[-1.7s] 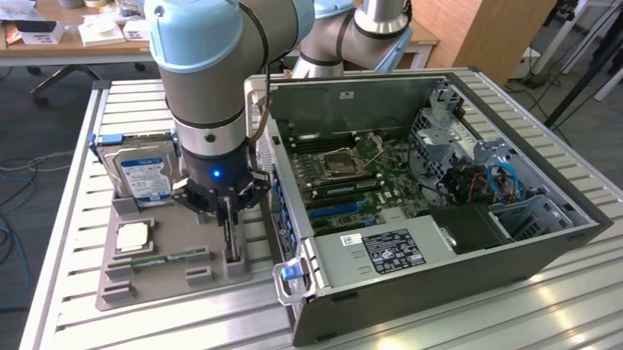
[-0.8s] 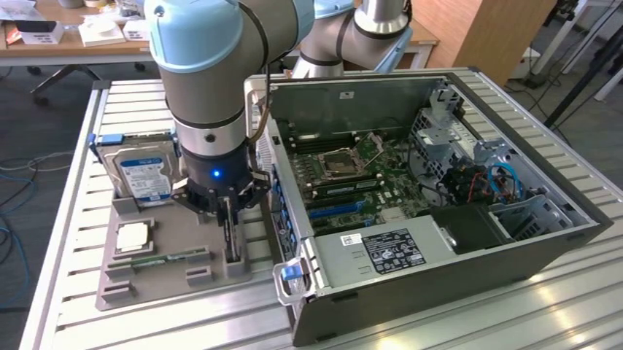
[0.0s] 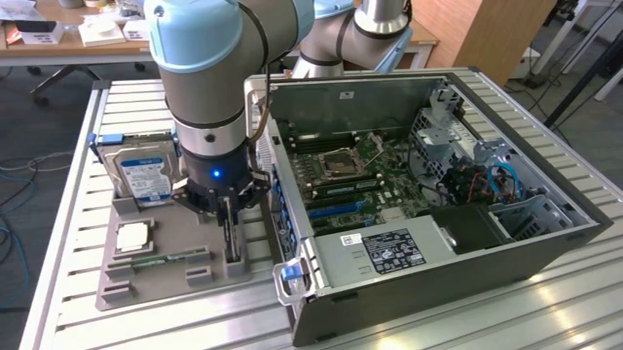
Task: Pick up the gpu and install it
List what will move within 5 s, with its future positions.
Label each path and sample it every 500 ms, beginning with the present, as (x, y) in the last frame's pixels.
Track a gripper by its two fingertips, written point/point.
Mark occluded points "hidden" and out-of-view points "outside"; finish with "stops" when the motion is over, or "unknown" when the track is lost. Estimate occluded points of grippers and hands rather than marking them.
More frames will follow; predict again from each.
graphics card: (231, 229) (230, 228) (230, 227) (230, 227) (230, 226) (230, 226) (229, 223) (229, 219) (227, 213) (226, 207) (225, 201)
gripper: (234, 221)/(223, 223) (234, 220)/(223, 222) (234, 219)/(223, 221) (234, 219)/(223, 221) (234, 219)/(223, 221) (234, 219)/(222, 220) (233, 216)/(222, 217) (233, 210)/(221, 211) (232, 203)/(220, 204) (231, 196)/(219, 197) (231, 190)/(218, 191)

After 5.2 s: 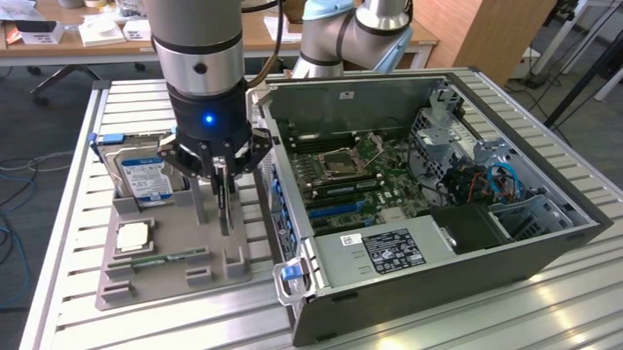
graphics card: (225, 198) (225, 197) (224, 196) (224, 194) (224, 193) (223, 185) (222, 173) (220, 162) (219, 152) (218, 141) (217, 131)
gripper: (231, 190)/(218, 191) (231, 190)/(218, 191) (230, 190)/(218, 191) (230, 189)/(218, 191) (230, 186)/(217, 187) (229, 181)/(217, 182) (228, 168)/(215, 169) (226, 155)/(213, 156) (225, 143)/(211, 145) (224, 133)/(209, 134) (223, 124)/(208, 125)

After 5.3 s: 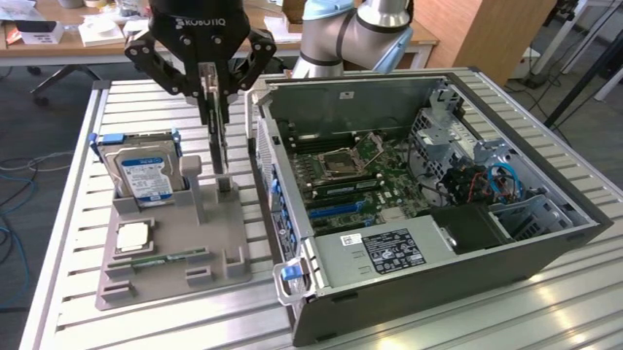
graphics card: (216, 124) (218, 124) (226, 123) (240, 122) (261, 121) (283, 120) (301, 119) (318, 117) (336, 115) (353, 114) (371, 113)
gripper: (223, 120)/(207, 121) (223, 119)/(208, 120) (231, 119)/(216, 120) (247, 117)/(233, 118) (267, 116)/(252, 117) (286, 114)/(272, 115) (304, 112)/(291, 113) (322, 111)/(309, 112) (338, 109)/(326, 110) (355, 108)/(343, 109) (371, 107)/(359, 107)

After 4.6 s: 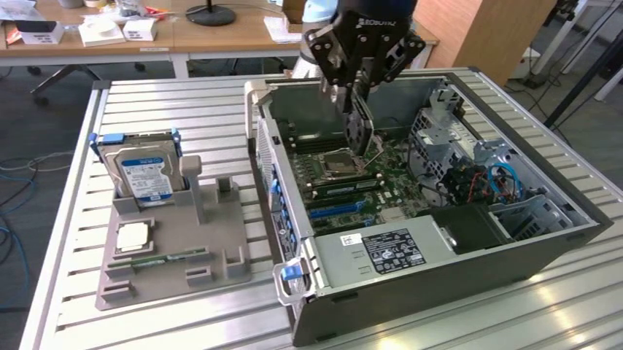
graphics card: (356, 114) (374, 112) (389, 111) (402, 110) (403, 110) (405, 110) (405, 110) (405, 110) (404, 109) stops
gripper: (358, 108)/(346, 109) (374, 106)/(362, 107) (390, 105)/(378, 106) (401, 104)/(390, 105) stops

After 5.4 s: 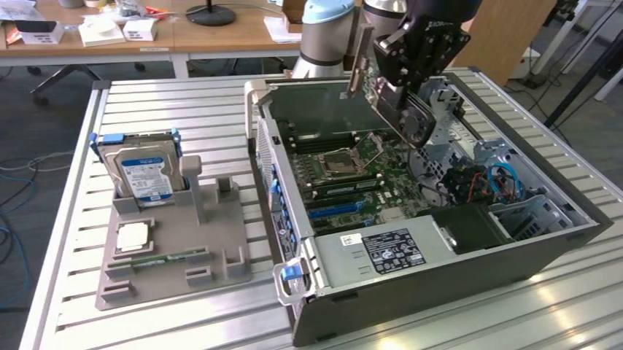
graphics card: (398, 104) (396, 103) (393, 102) (391, 101) (389, 102) (387, 102) (385, 103) (383, 103) stops

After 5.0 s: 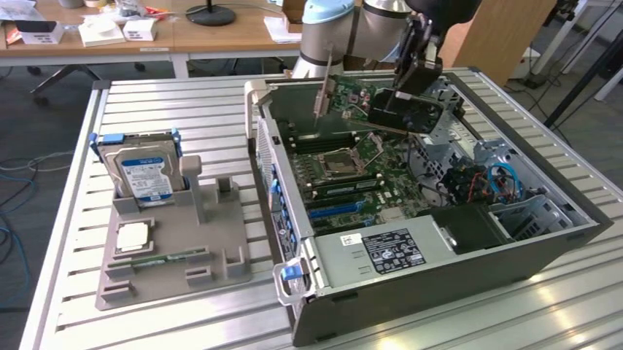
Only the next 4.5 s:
graphics card: (380, 105) (378, 106) (377, 108) (377, 109) (376, 110) (376, 111) (376, 112) (375, 115) (374, 118) (373, 121)
gripper: (393, 103)/(394, 110) (392, 103)/(394, 111) (392, 104)/(394, 111) (391, 104)/(395, 112) (391, 104)/(395, 112) (391, 105)/(396, 113) (391, 106)/(396, 114) (390, 108)/(395, 116) (388, 112)/(393, 119) (386, 117)/(391, 124)

